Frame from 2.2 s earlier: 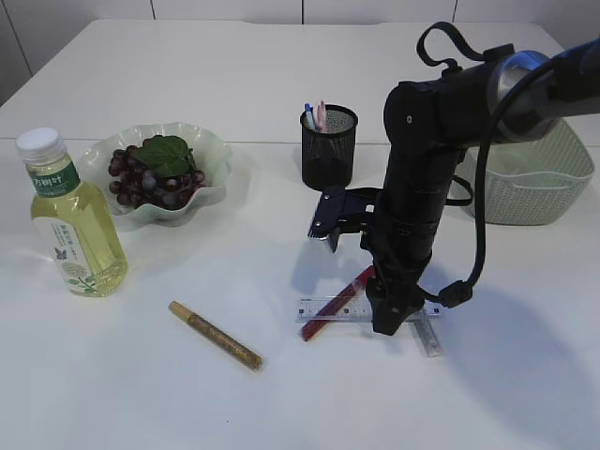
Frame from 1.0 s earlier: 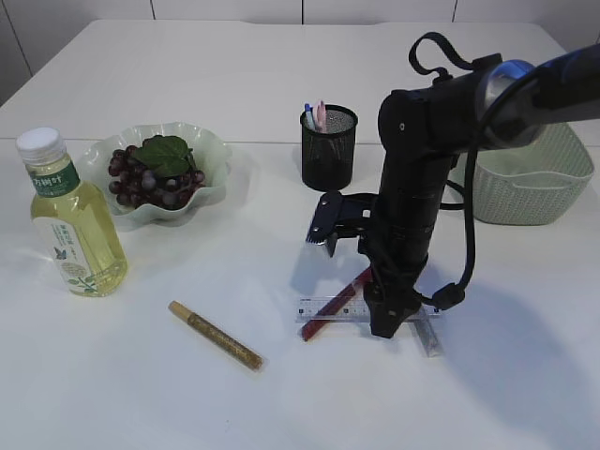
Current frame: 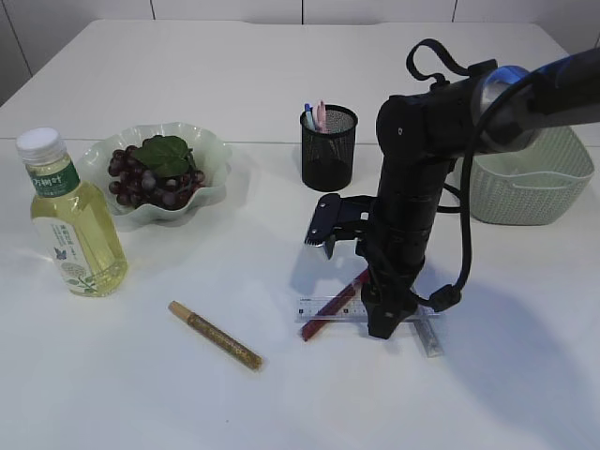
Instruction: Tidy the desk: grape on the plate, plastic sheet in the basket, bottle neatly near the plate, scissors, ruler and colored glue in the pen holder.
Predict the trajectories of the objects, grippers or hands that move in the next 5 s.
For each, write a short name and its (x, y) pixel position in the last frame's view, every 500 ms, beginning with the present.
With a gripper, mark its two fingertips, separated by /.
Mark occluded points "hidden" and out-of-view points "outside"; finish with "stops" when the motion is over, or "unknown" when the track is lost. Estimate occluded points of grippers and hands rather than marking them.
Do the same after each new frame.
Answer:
clear plastic ruler: (369, 309) (371, 309) (369, 305) (358, 272) (354, 250) (359, 244) (361, 257) (358, 209) (328, 99) (327, 50) (324, 43)
robot's right gripper: (379, 333)/(379, 294) (379, 324)/(380, 303) (378, 325)/(379, 307) (358, 287)/(367, 273) (346, 268)/(364, 260) (349, 265)/(371, 262) (347, 265)/(369, 261) (349, 232)/(372, 226) (307, 118)/(329, 110) (320, 56)/(340, 50) (310, 54)/(329, 46)

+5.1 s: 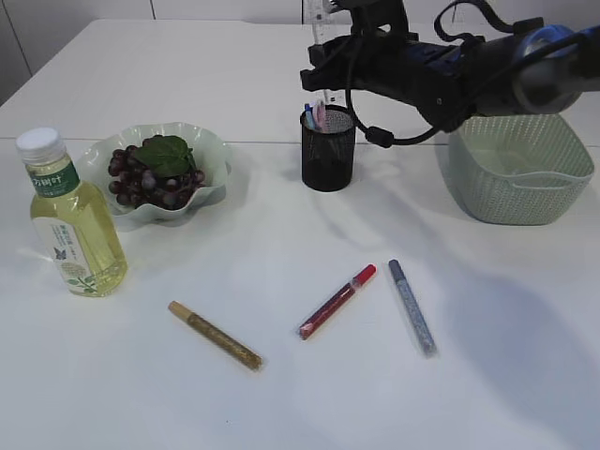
clear plastic ruler: (323, 41) (328, 55) (327, 62) (334, 67) (333, 70) (330, 113) (328, 132) stops
robot's right gripper: (316, 54)/(335, 46) (317, 67)/(335, 62) (318, 74)/(336, 69) (324, 81)/(341, 75) (322, 83)/(342, 78) (320, 92)/(345, 88) (332, 85)/(358, 81) (387, 84)/(421, 81) (436, 120)/(474, 115) (424, 175)/(463, 173) (399, 267)/(435, 267)

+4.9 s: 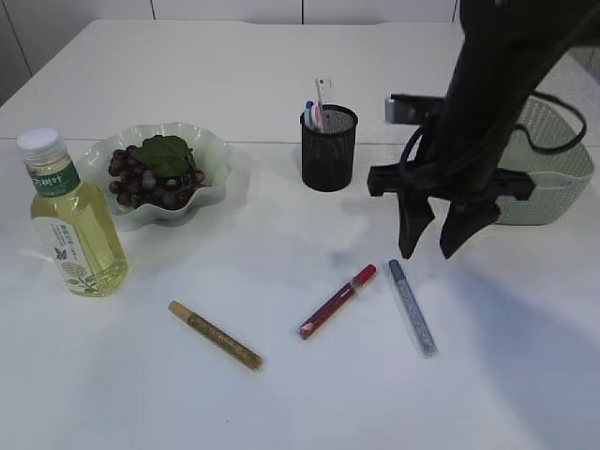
silver glitter glue pen: (412, 307) (412, 307) (412, 307) (412, 307) (412, 307) (412, 307) (412, 307) (413, 306) (415, 294) (428, 262) (392, 144)
robot's right gripper: (407, 246)/(444, 245) (377, 261)/(411, 262) (384, 263)/(417, 262) (387, 284)/(419, 282) (389, 292)/(421, 290) (390, 299)/(422, 296) (390, 304)/(423, 301) (402, 303)/(415, 301) (406, 285)/(411, 285) (422, 263)/(427, 262) (391, 148)/(396, 146)

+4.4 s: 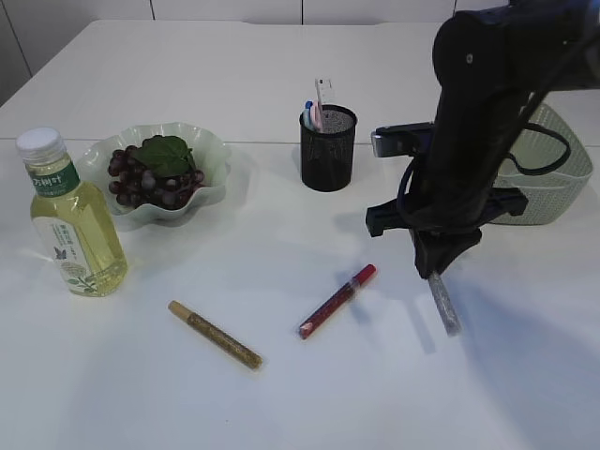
silver glitter glue pen: (432, 277) (397, 158) (361, 48) (345, 55) (344, 91) (342, 127) (341, 140) stops
robot's right gripper: (423, 269)/(429, 268) (398, 163)/(403, 161) (359, 39)/(364, 38) (327, 42)/(332, 41) (335, 72)/(339, 71) (336, 77)/(346, 76) (333, 84)/(357, 83) (341, 80)/(369, 83) (328, 99)/(357, 104) (355, 200)/(392, 202) (359, 247)/(402, 254)

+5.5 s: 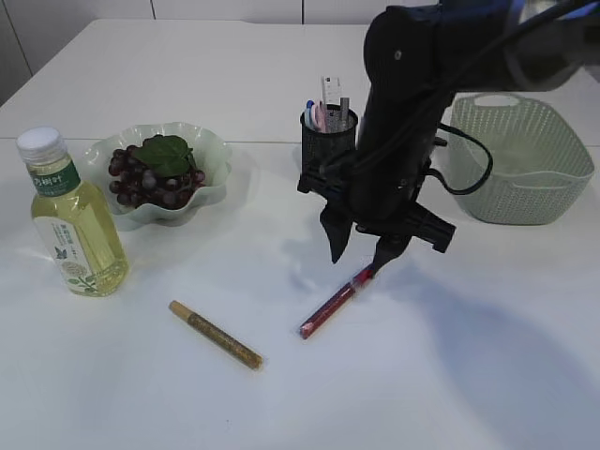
red glitter glue pen: (337, 301) (337, 301) (337, 301) (337, 301) (337, 301) (337, 301) (339, 303) (342, 304) (341, 305) (341, 299) (342, 284)
robot's right gripper: (337, 256)/(370, 271) (323, 279)/(352, 292) (326, 293)/(356, 305) (323, 291)/(352, 304) (323, 291)/(352, 303) (330, 289)/(359, 300) (332, 293)/(361, 304) (330, 297)/(351, 306) (331, 299)/(348, 307) (333, 302)/(339, 305) (333, 311)/(338, 311)

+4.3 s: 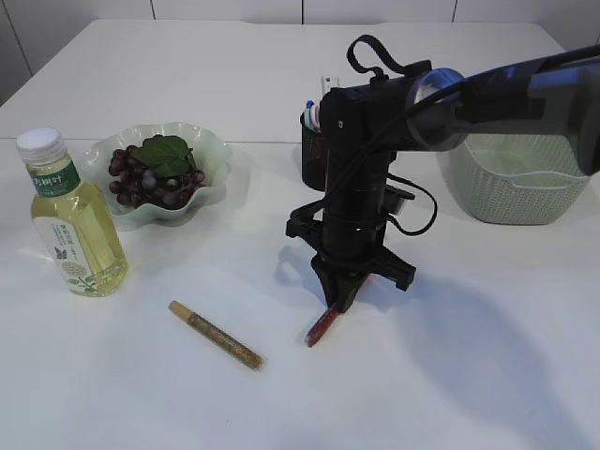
red glitter glue pen: (340, 306) (341, 291) (343, 276) (367, 257) (401, 218) (413, 98) (369, 31) (335, 50) (338, 64) (342, 75) (335, 127)
robot's right gripper: (332, 302)/(341, 306) (340, 307)/(346, 308) (332, 295)/(337, 294) (355, 234)/(361, 232) (401, 229)/(406, 227) (399, 113)/(405, 112) (366, 18)/(371, 17) (328, 55)/(333, 54) (335, 69)/(340, 68) (338, 80)/(345, 79) (324, 85)/(347, 81)

